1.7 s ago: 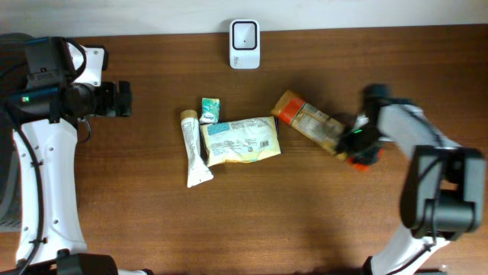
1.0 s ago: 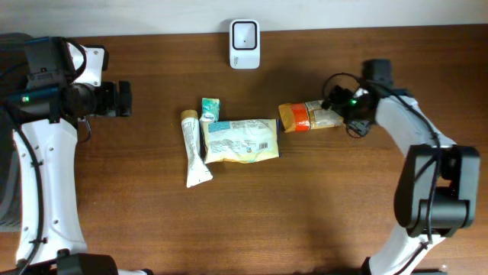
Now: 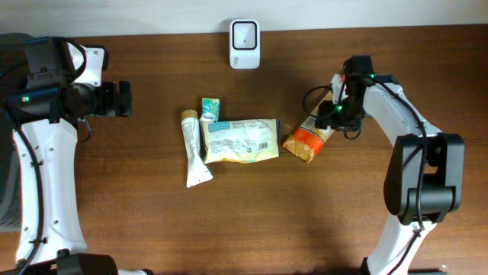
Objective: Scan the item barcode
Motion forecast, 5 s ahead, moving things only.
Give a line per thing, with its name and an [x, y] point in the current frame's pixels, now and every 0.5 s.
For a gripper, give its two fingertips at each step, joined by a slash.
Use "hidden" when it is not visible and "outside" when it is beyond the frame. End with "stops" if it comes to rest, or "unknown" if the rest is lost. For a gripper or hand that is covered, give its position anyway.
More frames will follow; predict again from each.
orange spaghetti packet: [323, 119] [321, 118] [319, 118] [316, 135] [302, 139] [299, 141] [319, 100] [284, 69] [263, 17] [218, 30] [220, 30]
robot's right gripper: [315, 125]/[332, 126] [331, 114]/[356, 125] [320, 123]/[323, 124] [310, 134]/[327, 129] [306, 133]/[313, 133] [305, 133]/[305, 133] [324, 95]/[324, 95] [280, 66]/[281, 66] outside [220, 33]/[220, 33] [221, 32]/[221, 32]

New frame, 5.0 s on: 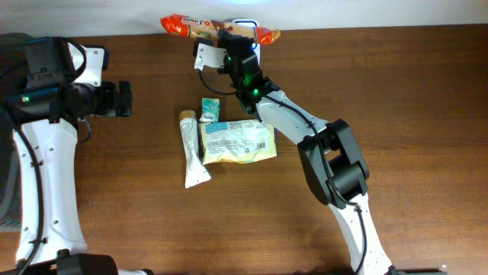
orange spaghetti packet: [220, 30] [282, 66] [344, 102] [406, 137] [415, 147] stops
pale yellow snack bag: [239, 141] [239, 141] [239, 141] [239, 141] [239, 141] [239, 141] [246, 144] [254, 149] [259, 152] [262, 141] [262, 136]
robot's right gripper: [221, 32]/[221, 32] [236, 48]/[236, 48] [368, 77]/[368, 77] [402, 119]/[418, 119] [313, 99]/[342, 107] [235, 126]/[252, 122] [242, 150]/[257, 147] [278, 112]/[300, 107] [218, 160]/[238, 153] [229, 176]/[251, 171] [268, 151]/[291, 148]

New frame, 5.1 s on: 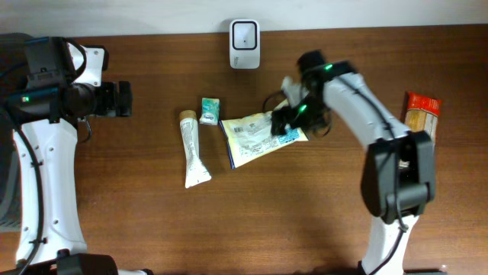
pale yellow snack bag: [262, 135] [255, 139] [257, 142] [275, 119] [285, 152] [279, 161] [267, 160] [282, 123] [295, 142] [297, 149] [290, 152]
robot's right gripper: [274, 132]/[302, 126] [266, 129]/[282, 121] [276, 126]/[276, 126] [284, 90]/[285, 90] [295, 143]/[312, 139] [292, 149]/[299, 147] [279, 144]/[279, 144] [299, 97]/[300, 97] [308, 121]/[329, 116] [314, 145]/[316, 120] [296, 158]/[304, 135]

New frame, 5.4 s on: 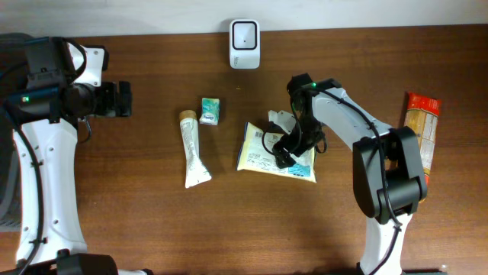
pale yellow snack bag: [278, 154] [278, 150] [276, 145] [272, 138] [271, 136] [268, 136] [272, 114] [281, 47] [278, 8] [266, 5] [259, 9]
robot's right gripper: [281, 166]/[301, 148] [296, 155]/[302, 124] [295, 147]/[295, 145] [287, 149]/[288, 149] [280, 129]/[312, 126] [275, 138]/[301, 142] [272, 132]/[272, 132] [305, 80]/[305, 80] outside [268, 4]/[268, 4] [259, 11]/[259, 11]

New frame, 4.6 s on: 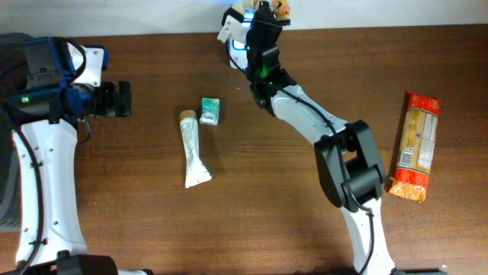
pale yellow snack bag: [263, 6] [258, 10] [358, 6] [430, 23] [414, 88] [408, 114] stops
small teal tissue pack: [210, 111] [210, 111] [210, 111] [210, 111] [210, 111] [210, 111] [210, 111] [210, 111] [208, 113] [238, 128] [243, 125]
robot's right gripper: [264, 6]/[264, 6] [261, 10]/[261, 9] outside [433, 15]/[434, 15] [446, 62]/[476, 61] [334, 48]/[367, 41] [223, 109]/[246, 105] [210, 110]/[230, 105] [213, 115]/[213, 115] [242, 126]/[246, 125] [251, 121]/[267, 116]

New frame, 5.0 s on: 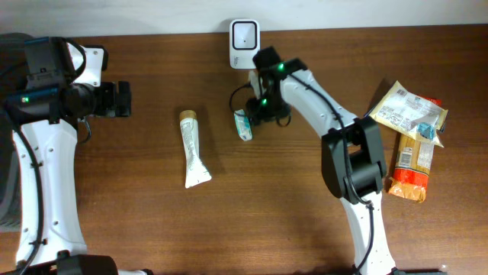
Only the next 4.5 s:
small teal tissue pack: [243, 125] [233, 131] [237, 122] [235, 122] [236, 125] [242, 137] [242, 139] [243, 139] [254, 117] [264, 94]
robot's right gripper: [251, 121]/[267, 116] [211, 136]/[221, 128] [258, 123]/[259, 123] [239, 117]/[253, 121] [244, 124]/[245, 124] [244, 125]/[258, 119] [243, 136]/[251, 134] [240, 132]/[240, 132] [259, 103]/[259, 104] [289, 81]/[289, 81]

